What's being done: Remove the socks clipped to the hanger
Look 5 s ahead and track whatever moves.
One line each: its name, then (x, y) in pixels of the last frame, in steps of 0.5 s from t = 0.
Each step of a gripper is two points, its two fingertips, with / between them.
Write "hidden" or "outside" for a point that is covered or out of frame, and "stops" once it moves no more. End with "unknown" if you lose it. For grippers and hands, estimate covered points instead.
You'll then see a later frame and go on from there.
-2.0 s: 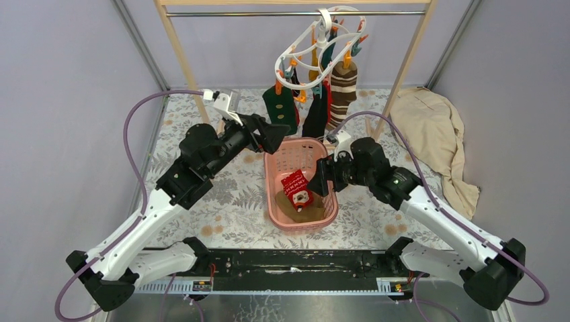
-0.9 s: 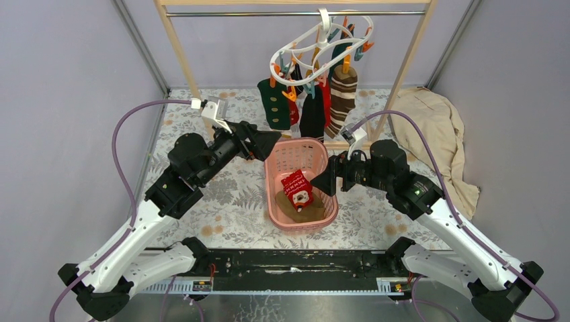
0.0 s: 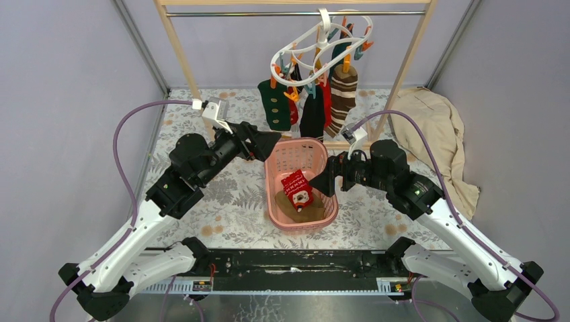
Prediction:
robot's left gripper: (259, 127)/(280, 133) (260, 127)/(281, 133) (263, 126)/(286, 131) (262, 121)/(285, 126) (260, 125)/(284, 129) (264, 125)/(288, 128) (257, 110)/(280, 112) (262, 108)/(279, 110) (280, 107)/(280, 107) (278, 105)/(278, 105) (271, 117)/(271, 117)
robot's right gripper: (310, 182)/(327, 170) (310, 182)/(328, 170) (311, 183)/(328, 171) (313, 186)/(332, 174) (316, 191)/(334, 181) (314, 192)/(332, 182) (307, 189)/(325, 181) (305, 188)/(323, 180) (305, 188)/(323, 179) (306, 187)/(324, 178) (297, 175)/(312, 168)

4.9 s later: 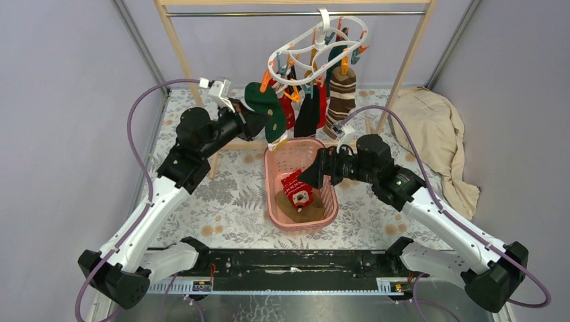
green dotted sock: (269, 113) (274, 123) (279, 125) (281, 129) (282, 132) (285, 134) (289, 136) (292, 138) (291, 131) (285, 118) (288, 123)
robot's left gripper: (271, 115)/(271, 115) (277, 132)/(277, 132) (284, 133)/(284, 133) (286, 133)/(286, 133) (284, 133)/(288, 133) (278, 135)/(288, 136) (274, 130)/(287, 132) (281, 126)/(294, 129) (293, 121)/(293, 121) stops
robot's right gripper: (298, 177)/(314, 170) (286, 159)/(301, 153) (282, 154)/(297, 148) (286, 153)/(287, 152) (294, 159)/(294, 159) (299, 164)/(299, 164) (304, 168)/(304, 168) (306, 170)/(306, 170) (303, 170)/(313, 165) (300, 163)/(317, 154) (280, 165)/(302, 152)

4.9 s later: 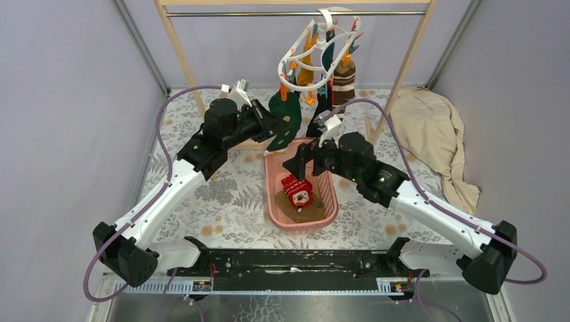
green dotted sock: (285, 121) (294, 127) (300, 126) (305, 129) (305, 136) (304, 140) (302, 142) stops
red sock with white cuff: hidden (286, 105) (288, 106) (289, 106) (290, 107) (292, 107) (294, 107) (297, 108) stops
robot's left gripper: (289, 123)/(289, 123) (297, 128)/(297, 128) (303, 131)/(303, 131) (297, 134)/(309, 129) (297, 123)/(309, 121) (295, 110)/(305, 111) (299, 103)/(306, 106) (299, 98)/(304, 100) (301, 95)/(303, 96) stops
robot's right gripper: (284, 163)/(305, 150) (283, 155)/(308, 146) (300, 150)/(303, 150) (307, 153)/(307, 153) (301, 159)/(301, 159) (299, 166)/(299, 166) (300, 169)/(300, 169) (300, 170)/(300, 170) stops

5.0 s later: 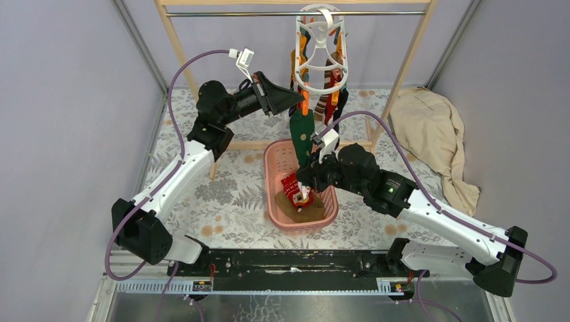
green dotted sock: (302, 145) (305, 158) (304, 186) (294, 202) stops
red sock with white cuff: (301, 109) (301, 111) (301, 115) (298, 114) (298, 114) (296, 112) (294, 112) (295, 111) (296, 110) (290, 113) (284, 121)
robot's left gripper: (300, 92)/(301, 92) (299, 92)/(300, 92) (297, 92)/(300, 93) (293, 95)/(299, 97) (281, 100)/(290, 103) (294, 120)/(306, 123) (279, 126)/(293, 127) (288, 124)/(301, 125) (291, 124)/(305, 124) (294, 118)/(294, 118) (280, 125)/(280, 125)
robot's right gripper: (298, 173)/(298, 173) (299, 181)/(299, 181) (295, 194)/(301, 190) (295, 192)/(308, 182) (299, 180)/(315, 171) (310, 173)/(330, 164) (315, 174)/(335, 165) (319, 177)/(340, 167) stops

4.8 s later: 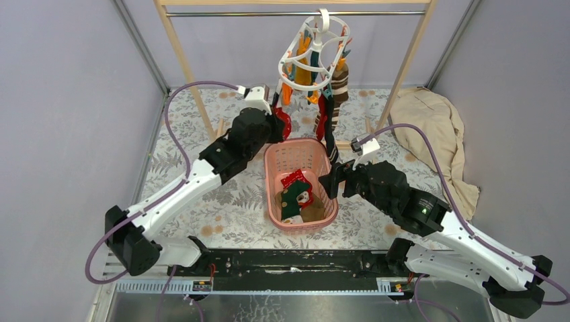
red sock with white cuff: (281, 117) (288, 130) (295, 144) (301, 145) (305, 141) (306, 141) (309, 143) stops
robot's left gripper: (284, 122)/(284, 122) (278, 131)/(278, 131) (291, 146)/(291, 146) (303, 148)/(303, 148) (311, 148)/(311, 148) (311, 148)/(311, 148) (313, 150)/(313, 150) (318, 151)/(318, 151) (319, 154)/(319, 154) (313, 153)/(321, 152) (292, 131)/(301, 132)
robot's right gripper: (320, 177)/(342, 168) (317, 178)/(339, 169) (310, 178)/(331, 168) (302, 176)/(324, 163) (303, 168)/(321, 158) (317, 160)/(321, 158) (317, 170)/(341, 155) (305, 171)/(328, 155) (317, 157)/(324, 153) (317, 163)/(317, 163) (314, 170)/(314, 170)

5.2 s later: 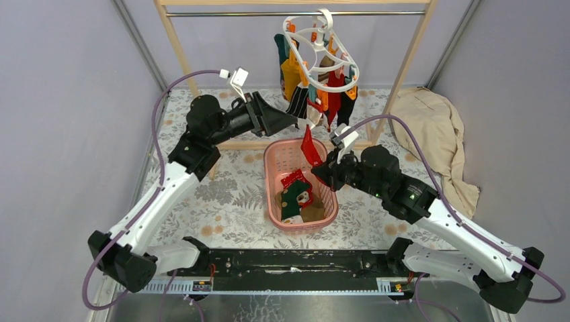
red sock with white cuff: (312, 142) (312, 145) (313, 146) (313, 146) (313, 146) (313, 146) (308, 164) (303, 182) (303, 185) (304, 191) (308, 204)
robot's left gripper: (289, 117)/(297, 117) (304, 102)/(307, 104) (307, 91)/(308, 93) (309, 89)/(309, 91) (310, 85)/(309, 88) (310, 83)/(309, 85) (312, 81)/(312, 81) (311, 82)/(311, 83) (305, 99)/(307, 101) (298, 112)/(300, 115) (292, 122)/(295, 125)
robot's right gripper: (313, 169)/(313, 169) (311, 173)/(311, 173) (311, 174)/(311, 174) (311, 174)/(311, 174) (311, 174)/(311, 174) (311, 175)/(311, 175) (311, 176)/(311, 176) (310, 178)/(310, 178) (307, 185)/(307, 185) (307, 192)/(312, 188) (304, 192)/(317, 183)

